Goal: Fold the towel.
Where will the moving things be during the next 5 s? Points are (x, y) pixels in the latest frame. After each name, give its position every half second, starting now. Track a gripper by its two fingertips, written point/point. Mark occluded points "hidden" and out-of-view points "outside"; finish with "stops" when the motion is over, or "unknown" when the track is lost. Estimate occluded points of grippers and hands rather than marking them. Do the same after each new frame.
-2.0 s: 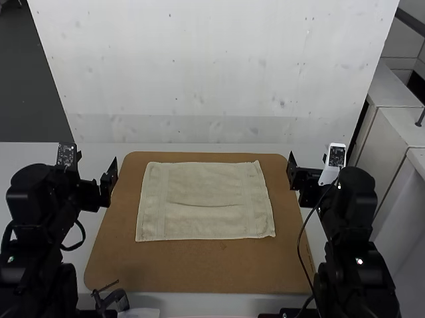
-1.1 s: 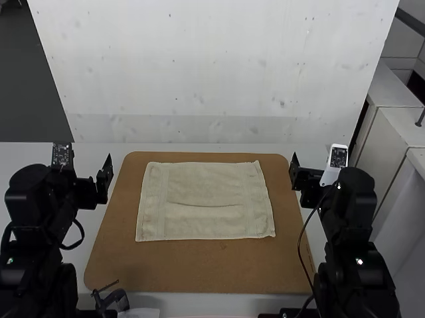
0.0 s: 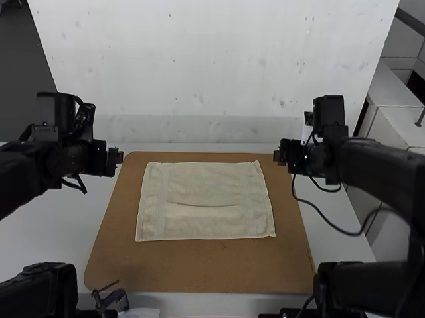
beige towel: (205, 201) (205, 201) (205, 201) (205, 201) (205, 201) (205, 201) (205, 201) (206, 199) (209, 188) (213, 177) (215, 174)
left gripper: (91, 153)/(122, 156) (94, 153)/(126, 158) (94, 152)/(126, 156) (98, 151)/(129, 156) (118, 157)/(144, 162) (130, 161)/(149, 165) (141, 166)/(151, 168) (149, 167)/(153, 168) (152, 155)/(155, 155) (154, 143)/(157, 143) (154, 143)/(158, 144)
right gripper: (275, 158)/(305, 160) (253, 169)/(277, 166) (249, 172)/(269, 167) (246, 174)/(262, 169) (250, 171)/(255, 169) (250, 170)/(254, 170) (250, 170)/(254, 170) (251, 168)/(254, 168) (254, 159)/(258, 159) (258, 149)/(261, 149) (262, 147)/(265, 147)

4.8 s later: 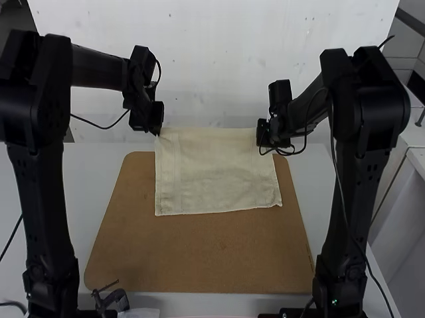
beige towel: (215, 170) (216, 179) (217, 187) (218, 191) (218, 192) (217, 192) (217, 191) (218, 195) (218, 197) (222, 197) (251, 191)
left gripper: (155, 135)/(159, 136) (153, 156)/(156, 156) (150, 174)/(153, 175) (150, 184)/(153, 185) (153, 185)/(156, 186) (156, 177)/(159, 177) (156, 174)/(160, 175) (146, 173)/(163, 176) (135, 163)/(161, 165) (132, 165)/(159, 167) (127, 167)/(155, 167)
right gripper: (260, 144)/(263, 144) (265, 151)/(268, 151) (271, 159)/(273, 160) (274, 166)/(276, 167) (274, 169)/(276, 169) (272, 174)/(275, 174) (271, 173)/(274, 173) (269, 176)/(285, 177) (269, 186)/(292, 186) (275, 191)/(282, 191) (303, 180)/(307, 180)

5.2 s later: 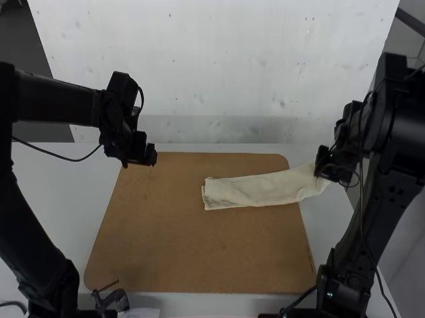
beige towel: (266, 187) (284, 184) (266, 181) (259, 183) (252, 186) (249, 187) stops
left gripper: (125, 166)/(153, 166) (120, 170)/(149, 168) (114, 168)/(143, 162) (113, 171)/(143, 164) (111, 174)/(142, 166) (111, 176)/(141, 167) (111, 178)/(141, 169) (106, 175)/(137, 166) (98, 168)/(130, 159) (84, 159)/(119, 153) (68, 149)/(107, 147)
right gripper: (317, 174)/(320, 174) (330, 162)/(333, 163) (272, 140)/(275, 141) (255, 144)/(267, 143) (238, 148)/(259, 144) (229, 163)/(251, 158) (220, 181)/(236, 175) (230, 170)/(248, 166) (253, 142)/(278, 141) (270, 131)/(299, 132) (285, 124)/(318, 127)

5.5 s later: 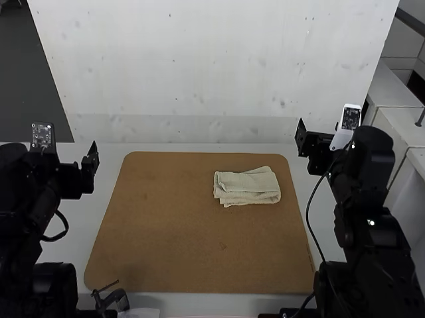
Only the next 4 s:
left gripper: (52, 140)/(94, 140) (72, 147)/(110, 151) (82, 153)/(117, 159) (86, 152)/(120, 160) stops
right gripper: (301, 118)/(337, 123) (298, 133)/(334, 137) (290, 155)/(325, 158) (288, 154)/(321, 156) stops

